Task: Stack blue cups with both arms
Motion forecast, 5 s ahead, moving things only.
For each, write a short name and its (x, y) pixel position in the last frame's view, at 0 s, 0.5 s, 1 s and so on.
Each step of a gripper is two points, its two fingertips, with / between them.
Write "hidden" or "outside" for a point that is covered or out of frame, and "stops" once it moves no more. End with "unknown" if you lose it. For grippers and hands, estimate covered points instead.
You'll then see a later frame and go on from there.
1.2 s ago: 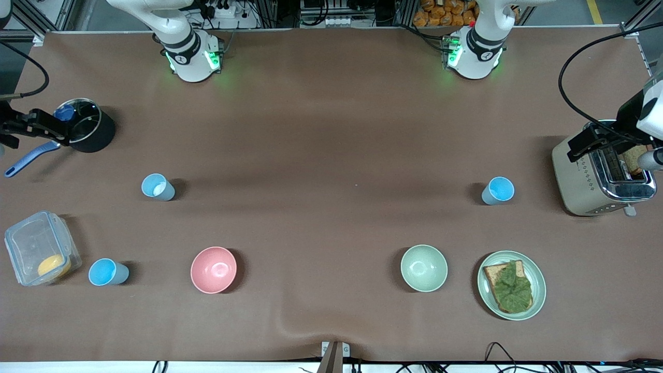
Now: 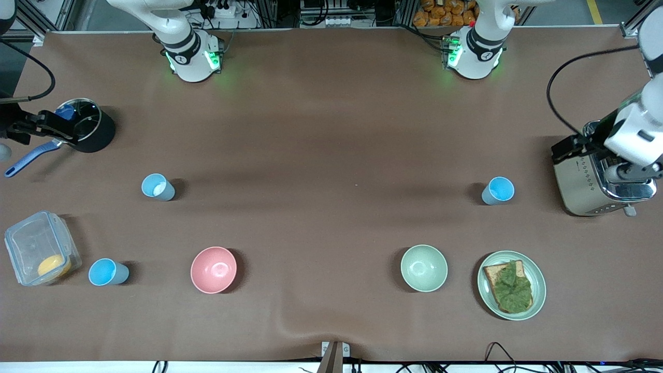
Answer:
light blue cup: (157, 188) (157, 188) (157, 188) (157, 188) (157, 188) (157, 188) (158, 188) (159, 188) (188, 188) (245, 184) (311, 178)
blue cup: (497, 191) (497, 191) (497, 191) (497, 191) (497, 192) (497, 193) (499, 194) (509, 190) (518, 187) (524, 186) (515, 188)
left gripper: (77, 125)/(75, 136) (80, 126)/(78, 136) (85, 129)/(83, 138) (99, 148)/(98, 156) (119, 167)/(119, 174) (137, 176)/(137, 183) (152, 183)/(152, 190) (154, 184)/(154, 190) (183, 185)/(183, 190) (241, 180)/(241, 185) (313, 172)/(313, 177)
right gripper: (552, 149)/(554, 162) (530, 166)/(533, 177) (509, 175)/(512, 185) (495, 179)/(499, 188) (494, 182)/(497, 189) (496, 184)/(499, 191) (501, 184)/(504, 191) (513, 180)/(516, 187) (524, 176)/(527, 183) (530, 175)/(534, 182) (521, 177)/(524, 184)

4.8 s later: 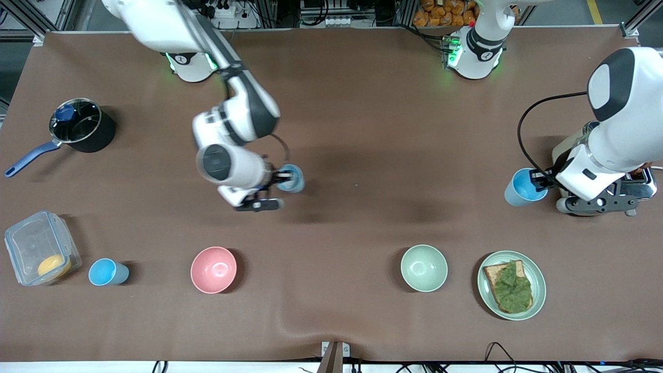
light blue cup: (291, 179) (332, 176) stops
blue cup: (524, 188) (505, 188) (477, 187) (451, 185) (401, 178) (354, 170) (333, 170) stops
left gripper: (291, 173)/(291, 178) (336, 170)/(336, 175) (342, 169)/(342, 174) (343, 171)/(343, 178) (296, 184)/(296, 191) (221, 196)/(221, 204) (148, 197)/(148, 204) (98, 163)/(96, 171) (100, 146)/(98, 154) (100, 136)/(98, 144) (102, 136)/(99, 144)
right gripper: (530, 176)/(534, 183) (511, 178)/(515, 185) (480, 177)/(483, 184) (450, 175)/(453, 182) (399, 169)/(402, 175) (352, 162)/(356, 167) (332, 161)/(337, 166) (333, 164)/(337, 169) (330, 169)/(334, 177) (439, 184)/(443, 195) (527, 161)/(531, 175)

